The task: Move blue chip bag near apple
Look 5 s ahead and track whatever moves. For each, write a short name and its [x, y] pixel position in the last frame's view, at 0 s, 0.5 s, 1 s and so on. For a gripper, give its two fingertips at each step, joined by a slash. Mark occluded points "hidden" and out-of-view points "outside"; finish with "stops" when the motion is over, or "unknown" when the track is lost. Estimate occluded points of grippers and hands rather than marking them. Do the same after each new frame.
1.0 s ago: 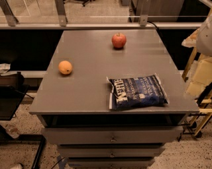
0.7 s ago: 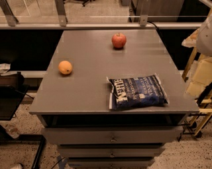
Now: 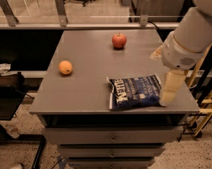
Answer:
blue chip bag: [138, 92] [138, 92] [136, 93] [135, 93] [136, 92] [140, 87] [149, 77] [158, 67] [164, 59] [162, 57] [155, 49]
robot gripper: [164, 105]/[151, 57] [147, 106]/[135, 69] [137, 103]/[128, 79] [133, 100]/[127, 85] [133, 98]/[129, 86] [136, 93]/[132, 82] [144, 82]/[141, 72] [153, 71]/[150, 62] [157, 62]/[155, 54] [155, 60]/[153, 52] [149, 52]/[147, 45]

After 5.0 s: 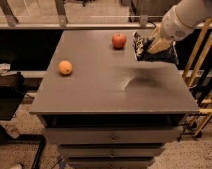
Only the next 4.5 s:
blue chip bag: [155, 49] [152, 43] [151, 42] [147, 43] [146, 45] [145, 46] [145, 48] [145, 50] stops
robot gripper: [149, 52]/[147, 45] [147, 45]/[146, 39] [146, 43]/[145, 37] [143, 45]/[142, 39] [141, 46]/[141, 40] [140, 47]/[140, 41] [139, 53]/[141, 35] [139, 59]/[144, 29] [142, 58]/[146, 25] [148, 56]/[155, 19]

